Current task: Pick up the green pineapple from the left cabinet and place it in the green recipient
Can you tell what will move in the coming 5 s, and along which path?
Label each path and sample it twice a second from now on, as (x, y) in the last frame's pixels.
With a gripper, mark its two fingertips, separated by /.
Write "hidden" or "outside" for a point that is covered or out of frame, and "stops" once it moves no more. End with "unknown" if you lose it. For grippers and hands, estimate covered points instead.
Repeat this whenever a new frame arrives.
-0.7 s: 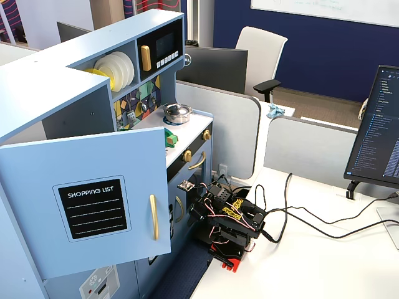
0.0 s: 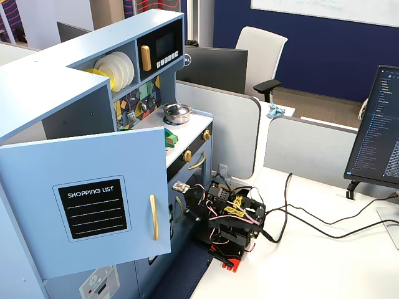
green toy pineapple: hidden hidden hidden hidden hidden hidden hidden hidden (148, 129) (132, 117) hidden
black robot gripper: (178, 222)/(176, 218) (160, 219)/(157, 213) (141, 216)/(138, 208) (126, 213)/(125, 203) (114, 211)/(113, 200) (113, 205)/(114, 198) (132, 190)/(134, 183) (144, 167)/(147, 160) (141, 136)/(146, 130) (123, 126)/(130, 120) (120, 128)/(130, 120)

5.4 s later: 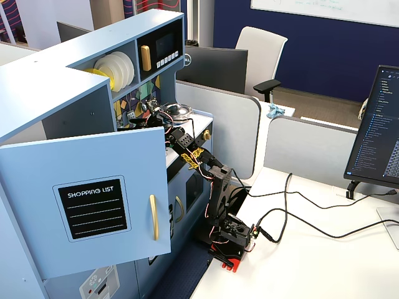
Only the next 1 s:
black robot gripper: (118, 130)/(129, 120) (146, 156)/(152, 149) (176, 217)/(174, 213)

